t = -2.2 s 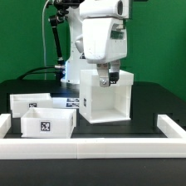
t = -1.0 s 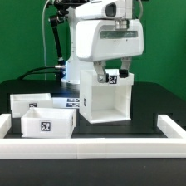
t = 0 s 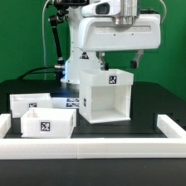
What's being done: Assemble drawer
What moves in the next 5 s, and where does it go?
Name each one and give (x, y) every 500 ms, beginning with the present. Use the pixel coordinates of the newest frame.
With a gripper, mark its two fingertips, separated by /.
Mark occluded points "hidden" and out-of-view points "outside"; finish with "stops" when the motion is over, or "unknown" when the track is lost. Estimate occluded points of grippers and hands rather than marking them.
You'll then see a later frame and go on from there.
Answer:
white drawer housing: (106, 96) (106, 96) (106, 96) (106, 95) (106, 95) (105, 95) (106, 97) (111, 103) (119, 108) (123, 111) (124, 110)
gripper: (108, 70)/(132, 68) (108, 70)/(132, 68) (109, 72)/(132, 71) (113, 79)/(135, 77) (123, 78)/(125, 78) (124, 78)/(125, 78) (123, 79)/(124, 79) (130, 84)/(132, 84) (141, 88)/(143, 88) (147, 91)/(149, 91) (148, 90)/(150, 90)

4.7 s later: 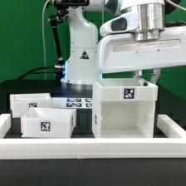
white drawer housing: (124, 111) (125, 109) (128, 108) (132, 106) (138, 106) (143, 106) (149, 109) (152, 112) (153, 113) (153, 114) (152, 114)
gripper: (147, 91)/(149, 90) (150, 89)/(151, 89) (153, 90)/(155, 90) (153, 87)/(155, 87) (153, 88)/(155, 88) (154, 88)/(155, 88) (156, 90)/(157, 89) (162, 93)/(163, 93) (160, 94)/(165, 93) (154, 81)/(174, 78) (150, 68)/(176, 63)

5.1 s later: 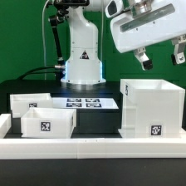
gripper: (150, 68)/(176, 63) (132, 70)/(165, 66) (120, 71)/(152, 66) (71, 81)/(102, 77) (66, 86)/(97, 82) (58, 104)/(88, 101) (52, 113)/(82, 111) (51, 121)/(80, 120) (54, 127)/(82, 125) (58, 127)/(80, 126) (67, 126)/(69, 126)

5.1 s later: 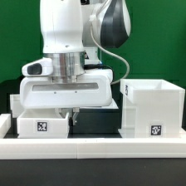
white drawer with knob: (44, 123) (47, 121) (51, 121) (56, 123) (61, 124) (68, 125) (77, 126) (89, 127) (96, 129) (104, 130) (106, 130)
gripper: (67, 126)/(69, 126) (68, 121)/(70, 121) (69, 121)/(71, 121) (69, 120)/(71, 120) (68, 121)/(69, 121) (65, 121)/(65, 121) (74, 122)/(74, 121) (81, 123)/(81, 122) (87, 125)/(87, 124) (94, 126)/(94, 125) (95, 126)/(95, 125)

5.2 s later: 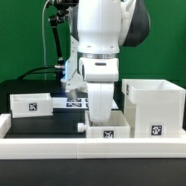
white drawer with knob: (107, 130) (107, 130) (107, 130) (109, 130) (113, 130) (114, 130) (117, 130) (119, 130) stops
gripper: (96, 126)/(96, 125) (96, 127)/(96, 126) (96, 126)/(96, 126) (100, 126)/(100, 125) (100, 126)/(100, 126) (102, 126)/(101, 126) (103, 126)/(103, 126) (106, 127)/(106, 127) (106, 127)/(104, 121) (108, 117)/(104, 108) (89, 119)/(87, 110)

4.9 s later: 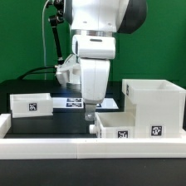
white drawer with knob: (119, 130) (119, 130) (119, 130) (119, 130) (119, 131) (121, 131) (124, 131) (130, 131) (139, 131) (146, 130) (146, 130)
gripper: (90, 118)/(88, 110) (77, 129)/(75, 118) (74, 135)/(71, 123) (93, 137)/(89, 125) (91, 137)/(88, 125) (99, 137)/(97, 125) (105, 138)/(100, 126) (106, 138)/(101, 126) (117, 137)/(110, 126) (121, 137)/(114, 126) (89, 129)/(87, 119)

